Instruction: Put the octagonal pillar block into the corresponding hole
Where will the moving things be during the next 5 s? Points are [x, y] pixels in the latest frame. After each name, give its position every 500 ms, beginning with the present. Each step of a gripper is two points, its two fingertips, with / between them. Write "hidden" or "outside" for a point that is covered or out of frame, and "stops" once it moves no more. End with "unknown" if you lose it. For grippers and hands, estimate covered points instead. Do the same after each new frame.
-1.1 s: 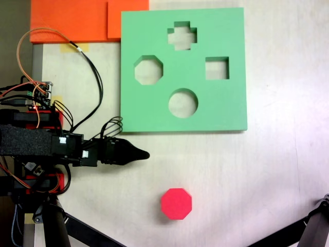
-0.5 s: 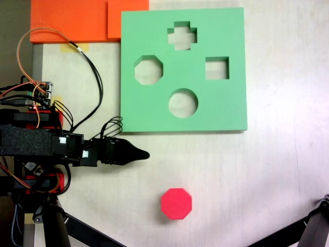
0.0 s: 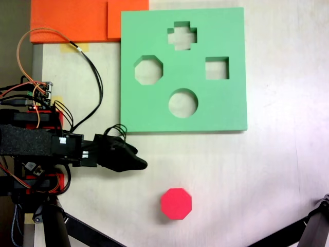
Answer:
red octagonal pillar block: [176, 204] [176, 204] [176, 204] [176, 204] [176, 204] [176, 204] [175, 202] [175, 189] [171, 152] [156, 111] [140, 69]
black robot gripper: [147, 165]/[137, 151] [124, 178]/[118, 160] [132, 208]/[138, 169] [162, 226]/[166, 185] [171, 234]/[174, 189] [174, 228]/[177, 190] [173, 220]/[177, 188] [170, 207]/[176, 174] [164, 170]/[171, 137] [150, 127]/[155, 95] [135, 85]/[139, 53]

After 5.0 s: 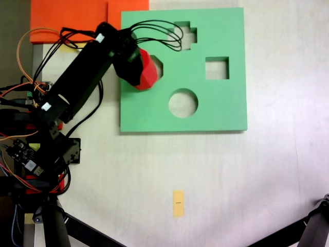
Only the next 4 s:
red octagonal pillar block: [140, 69] [144, 65] [147, 64] [147, 64] [147, 66] stops
black robot gripper: [135, 85]/[139, 53] [137, 82]/[143, 50] [139, 80]/[147, 49] [139, 79]/[147, 49] [135, 87]/[146, 49] [154, 89]/[141, 54] [156, 107]/[142, 84] [153, 130]/[146, 119] [150, 148]/[148, 148]

